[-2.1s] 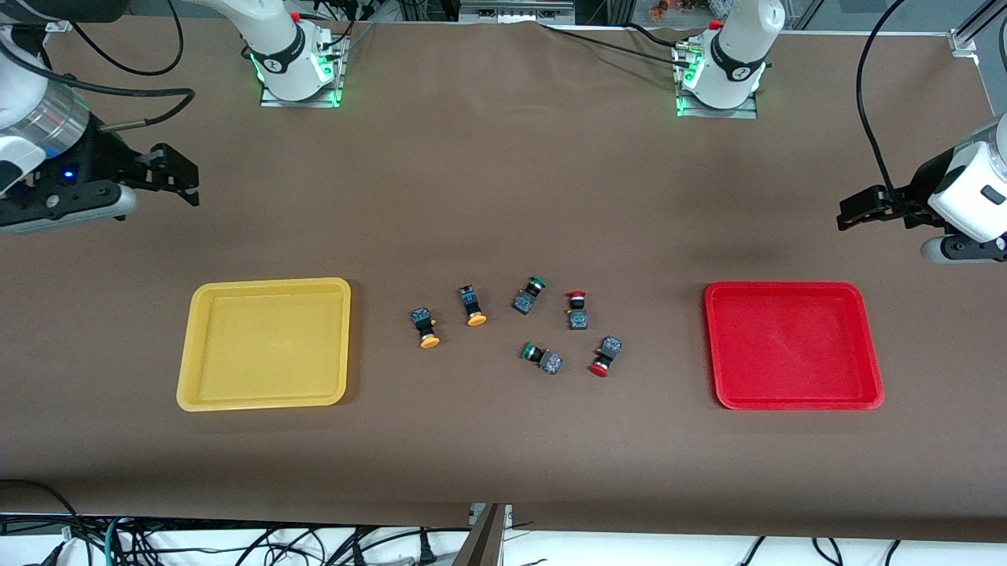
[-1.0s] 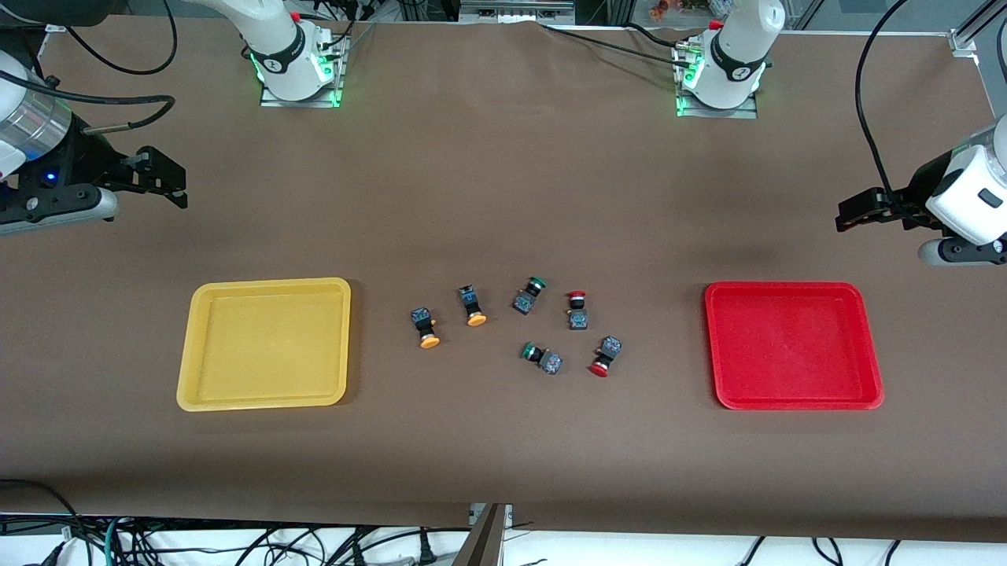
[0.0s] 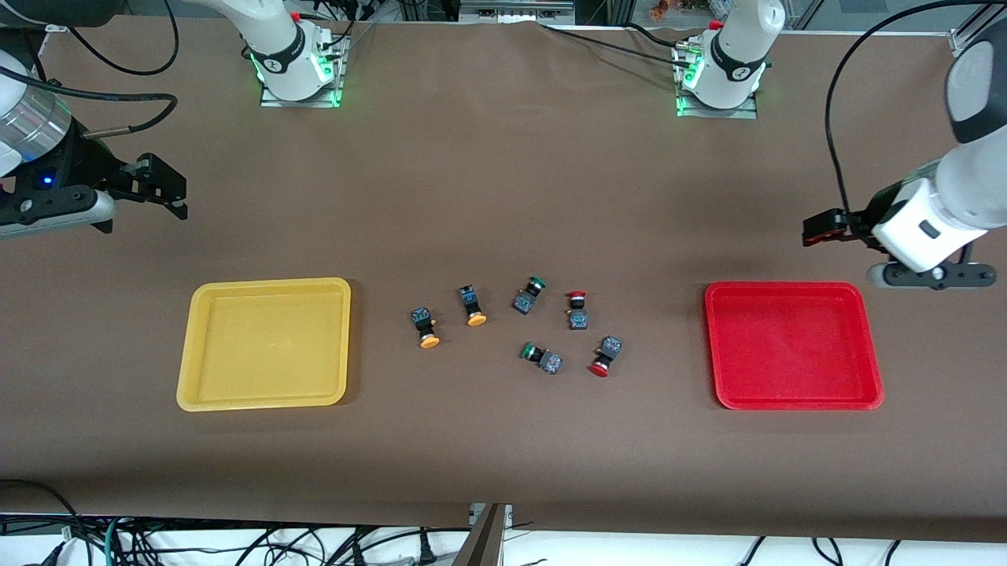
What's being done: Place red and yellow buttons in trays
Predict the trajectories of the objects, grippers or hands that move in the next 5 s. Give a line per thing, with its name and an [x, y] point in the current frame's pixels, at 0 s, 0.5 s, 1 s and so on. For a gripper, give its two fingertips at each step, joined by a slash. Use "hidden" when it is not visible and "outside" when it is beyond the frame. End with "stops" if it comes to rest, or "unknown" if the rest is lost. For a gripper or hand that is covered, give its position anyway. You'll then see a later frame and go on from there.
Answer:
yellow push button: [425, 327] [425, 327] [425, 327] [425, 327] [425, 327] [425, 327] [423, 326] [409, 318] [295, 340] hidden hidden
red push button: [577, 310] [577, 310] [577, 310] [577, 310] hidden hidden hidden [673, 327] [764, 339] [808, 342] [837, 343]
robot's left gripper: [804, 240]/[862, 241] [698, 273]/[751, 276] [619, 306]/[665, 311] [582, 306]/[625, 312] [560, 306]/[601, 308] [568, 309]/[591, 310] [575, 312]/[592, 312] [661, 330]/[680, 328] [754, 341]/[772, 339] [805, 340]/[823, 339] [824, 341]/[841, 340]
robot's right gripper: [114, 228]/[183, 216] [166, 266]/[230, 253] [237, 287]/[294, 270] [320, 328]/[366, 309] [366, 315]/[409, 298] [392, 324]/[432, 312] [404, 322]/[439, 312] [396, 326]/[414, 321] [275, 350]/[293, 342] [257, 356]/[284, 345] [300, 347]/[342, 335]

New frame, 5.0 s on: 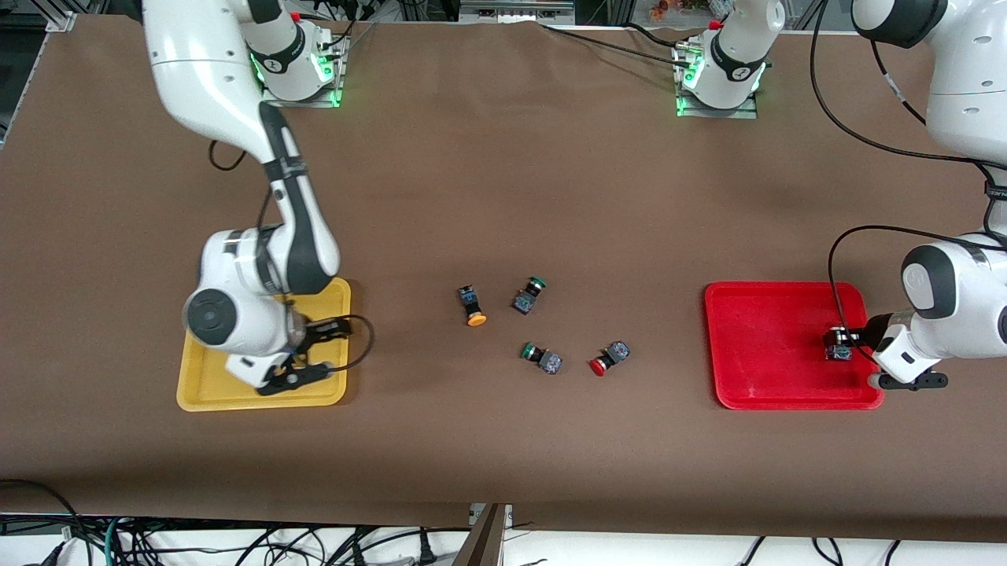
yellow push button: [472, 305] [472, 305] [470, 307] [465, 310] [399, 318] [318, 334] [303, 336] [310, 335] [317, 334] stops
red push button: [837, 343] [834, 346] hidden hidden [815, 352] [815, 352] [815, 352] [815, 352] [815, 352] hidden [815, 352]
red push button: [609, 358] [609, 358] [609, 358] [609, 358] [609, 358] [608, 358] hidden hidden hidden [774, 336] [769, 326]
robot's left gripper: [824, 341]/[841, 340] [818, 346]/[836, 345] [793, 351]/[833, 352] [716, 353]/[758, 365] [646, 338]/[685, 358] [612, 340]/[648, 366] [590, 339]/[624, 366] [602, 353]/[619, 366] [677, 368]/[696, 377] [753, 341]/[774, 346] [760, 327]/[779, 330]
robot's right gripper: [300, 347]/[342, 335] [403, 307]/[445, 305] [445, 292]/[486, 293] [455, 294]/[479, 294] [394, 315]/[409, 313] [293, 330]/[308, 326] [303, 322]/[317, 319] [300, 327]/[332, 321] [257, 316]/[307, 308] [185, 265]/[241, 254] [141, 235]/[201, 222]

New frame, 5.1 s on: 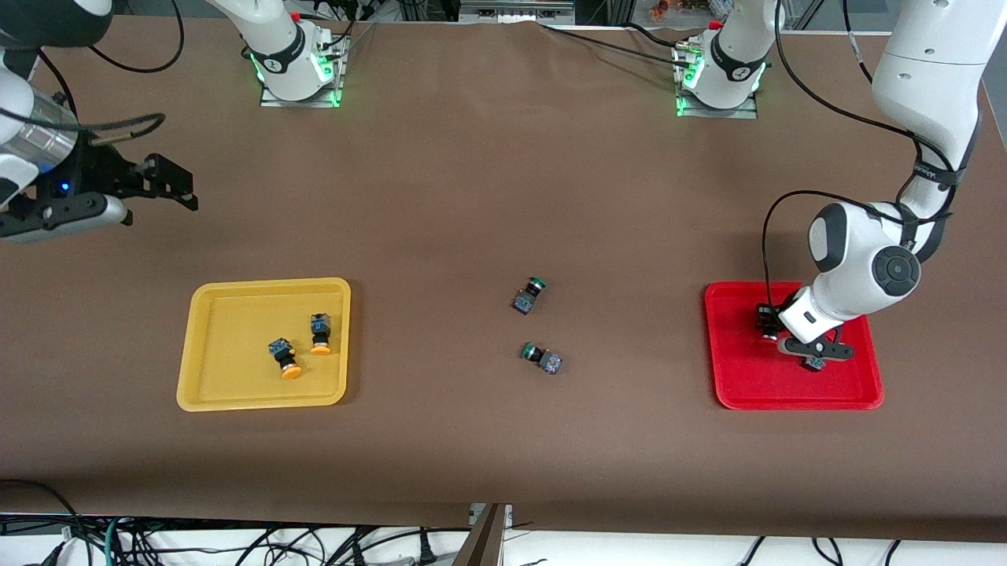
robot's left gripper: [756, 325]/[775, 328] [744, 323]/[764, 323] [749, 328]/[792, 329] [774, 312]/[824, 315] [827, 278]/[889, 281] [828, 214]/[893, 213] stops
robot's right gripper: [134, 220]/[193, 207] [131, 212]/[192, 199] [115, 204]/[180, 190] [116, 211]/[180, 199] [117, 218]/[184, 205] [115, 218]/[182, 205] [116, 219]/[184, 206] [116, 219]/[183, 206] [130, 219]/[194, 204] stops

